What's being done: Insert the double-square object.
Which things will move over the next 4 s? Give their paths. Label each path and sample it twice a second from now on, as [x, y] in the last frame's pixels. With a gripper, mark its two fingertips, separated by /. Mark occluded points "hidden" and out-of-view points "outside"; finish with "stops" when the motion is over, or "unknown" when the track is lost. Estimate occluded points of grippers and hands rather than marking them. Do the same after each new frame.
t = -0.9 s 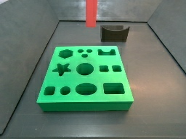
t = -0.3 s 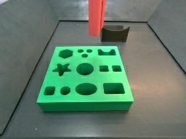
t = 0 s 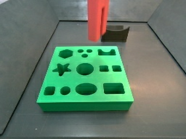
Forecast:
red double-square peg: [98, 12] [100, 24] [100, 37] [105, 42] [110, 44] [114, 44] [116, 44] [112, 49] [111, 57]
gripper: outside [99, 16]/[89, 11] [96, 32]/[90, 26] [97, 36]/[96, 29] [103, 37]/[102, 30] [106, 37]/[106, 30] [109, 37]/[109, 30] [104, 44]/[102, 36] [106, 52]/[105, 44]

